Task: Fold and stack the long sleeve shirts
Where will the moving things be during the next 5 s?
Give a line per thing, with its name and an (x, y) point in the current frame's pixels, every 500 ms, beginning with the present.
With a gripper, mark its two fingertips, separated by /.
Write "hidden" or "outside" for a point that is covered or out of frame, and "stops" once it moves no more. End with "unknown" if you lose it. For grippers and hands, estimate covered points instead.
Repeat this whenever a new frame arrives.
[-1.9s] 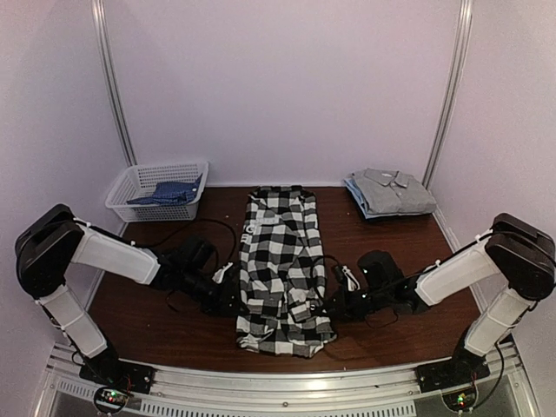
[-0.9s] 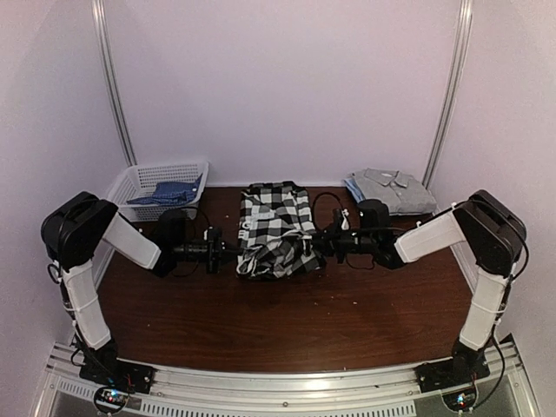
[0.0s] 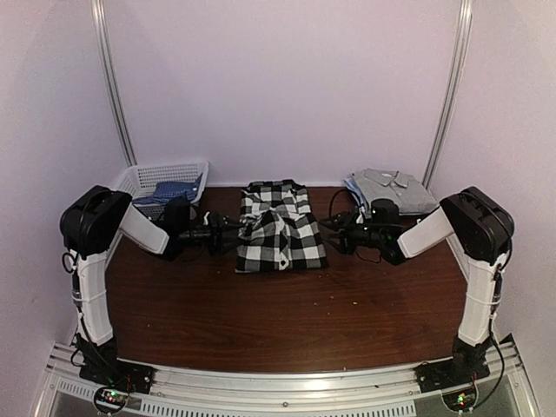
left gripper: (246, 224)/(244, 241) (240, 215)/(233, 230) (238, 218)/(229, 229) (250, 219)/(243, 228) (255, 225)/(248, 231) (255, 224)/(248, 230) (251, 210)/(245, 216) (241, 250)/(236, 258) (241, 257)/(236, 267) (243, 259)/(238, 270) (243, 262)/(239, 271)
right gripper: (318, 222)/(323, 240) (290, 208)/(294, 219) (269, 219)/(276, 231) (265, 222)/(273, 233) (285, 212)/(289, 220) (298, 220)/(303, 227) (310, 215)/(315, 222) (322, 245)/(326, 255) (322, 253)/(326, 262) (321, 256)/(326, 264) (322, 258)/(326, 265)

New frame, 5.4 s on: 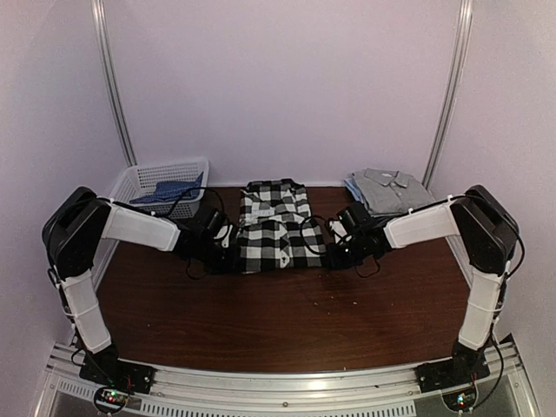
black and white plaid shirt: (279, 228) (278, 258) (277, 272) (277, 270) (277, 266) (278, 264) (278, 264) (279, 261) stops
left gripper: (242, 265)/(240, 270) (236, 300)/(233, 305) (231, 304)/(229, 309) (235, 263)/(233, 268) (242, 237)/(239, 240) (244, 227)/(241, 230) (251, 219)/(247, 224) (264, 237)/(259, 242) (261, 231)/(256, 236) (257, 229)/(252, 232) (254, 222)/(249, 226)
right gripper: (323, 260)/(327, 265) (329, 293)/(332, 299) (331, 294)/(333, 299) (322, 259)/(325, 263) (317, 240)/(321, 244) (314, 235)/(318, 239) (297, 229)/(302, 235) (281, 238)/(287, 244) (290, 233)/(296, 238) (301, 233)/(306, 237) (307, 232)/(312, 236)

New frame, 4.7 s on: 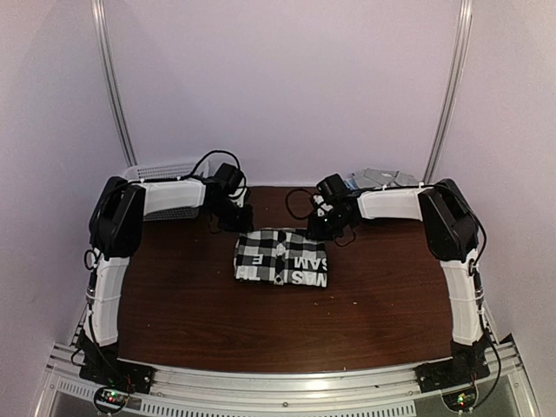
black and white plaid shirt: (281, 257) (281, 257) (281, 257) (281, 257) (281, 257) (278, 258) (257, 261) (224, 243) (222, 239) (226, 242) (263, 266)
left gripper: (255, 229)/(249, 233) (253, 216)/(248, 221) (245, 233)/(242, 246) (250, 254)/(240, 261) (250, 260)/(241, 265) (245, 260)/(239, 264) (227, 248)/(222, 253) (225, 221)/(219, 226) (238, 218)/(232, 223) (247, 222)/(241, 226) (322, 254)/(309, 259)
right gripper: (307, 235)/(312, 239) (307, 229)/(312, 235) (319, 232)/(325, 239) (327, 236)/(335, 244) (326, 238)/(335, 247) (307, 243)/(316, 253) (280, 264)/(285, 272) (234, 259)/(239, 270) (229, 256)/(235, 265) (250, 247)/(259, 254) (317, 233)/(327, 242)

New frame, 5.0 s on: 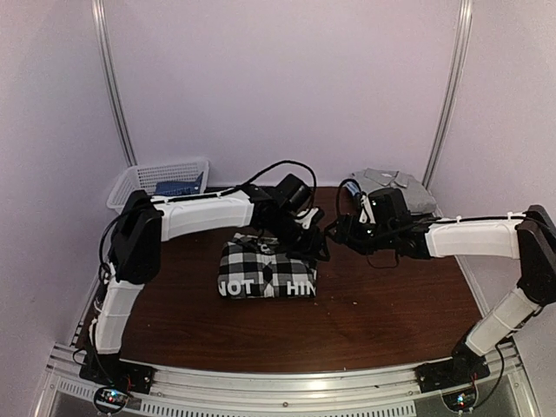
black and white plaid shirt: (267, 268) (267, 268) (270, 274) (277, 285) (277, 286) (276, 286) (277, 285) (279, 277) (281, 281) stops
left gripper: (329, 257)/(316, 262) (251, 245)/(241, 251) (229, 268)/(222, 276) (235, 300)/(231, 308) (232, 278)/(226, 285) (232, 266)/(227, 272) (236, 265)/(233, 270) (248, 253)/(244, 257) (252, 260)/(247, 264) (250, 232)/(244, 238) (257, 275)/(247, 281)
right gripper: (324, 231)/(334, 241) (302, 253)/(311, 262) (302, 267)/(311, 276) (316, 290)/(323, 298) (307, 267)/(314, 275) (303, 257)/(308, 264) (302, 258)/(308, 264) (309, 245)/(314, 251) (323, 265)/(327, 271) (320, 242)/(326, 250) (300, 268)/(307, 275)

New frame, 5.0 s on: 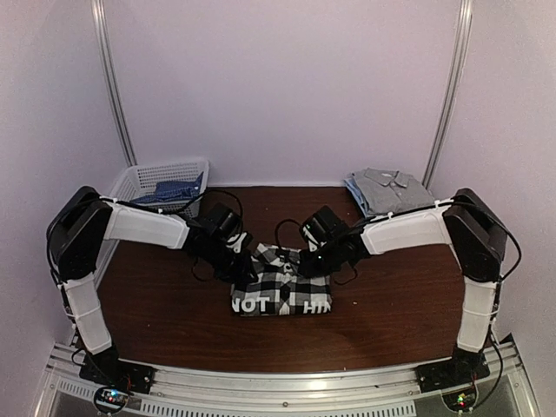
black and white plaid shirt: (281, 281) (281, 281) (281, 282) (276, 281) (241, 273) (223, 269) stops
stack of folded grey and blue shirts: (389, 194) (389, 194) (389, 194) (389, 194) (389, 194) (389, 194) (388, 196) (386, 202) (384, 208) (370, 226) (349, 244)
left gripper: (258, 279)/(248, 285) (246, 277)/(238, 282) (241, 281)/(234, 287) (235, 283)/(229, 288) (203, 273)/(198, 278) (185, 253)/(179, 258) (185, 237)/(178, 243) (189, 238)/(182, 245) (193, 240)/(186, 246) (199, 245)/(191, 252) (197, 250)/(185, 258)
right gripper: (298, 270)/(305, 277) (295, 262)/(303, 269) (299, 239)/(307, 248) (315, 227)/(323, 238) (342, 224)/(348, 233) (357, 219)/(362, 226) (358, 218)/(363, 226) (357, 225)/(362, 233) (356, 232)/(361, 240) (334, 250)/(340, 259) (294, 263)/(300, 273)

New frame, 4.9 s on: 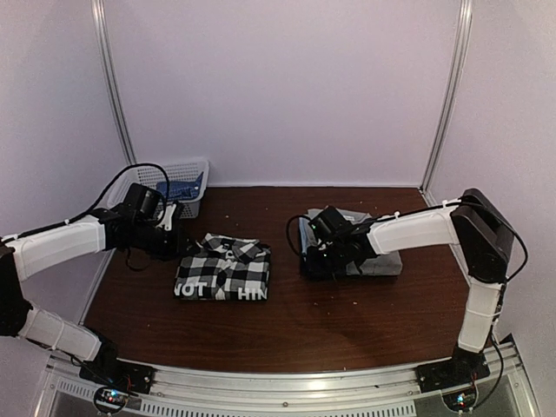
black and white plaid shirt: (223, 269) (223, 269) (223, 269) (222, 269) (225, 261) (250, 227) (324, 217) (353, 226) (352, 238) stops
left gripper: (201, 249)/(189, 256) (185, 254)/(176, 261) (187, 264)/(179, 273) (190, 267)/(183, 275) (193, 254)/(188, 261) (213, 211)/(208, 217) (293, 203)/(288, 209) (321, 214)/(315, 220) (318, 234)/(312, 240) (316, 235)/(310, 241) (309, 231)/(303, 238)
right gripper: (304, 267)/(310, 276) (262, 251)/(269, 262) (258, 269)/(264, 280) (255, 269)/(260, 278) (255, 251)/(259, 258) (279, 219)/(283, 225) (356, 209)/(359, 216) (388, 222)/(392, 228) (393, 230)/(398, 237) (388, 233)/(394, 242) (388, 252)/(394, 260)

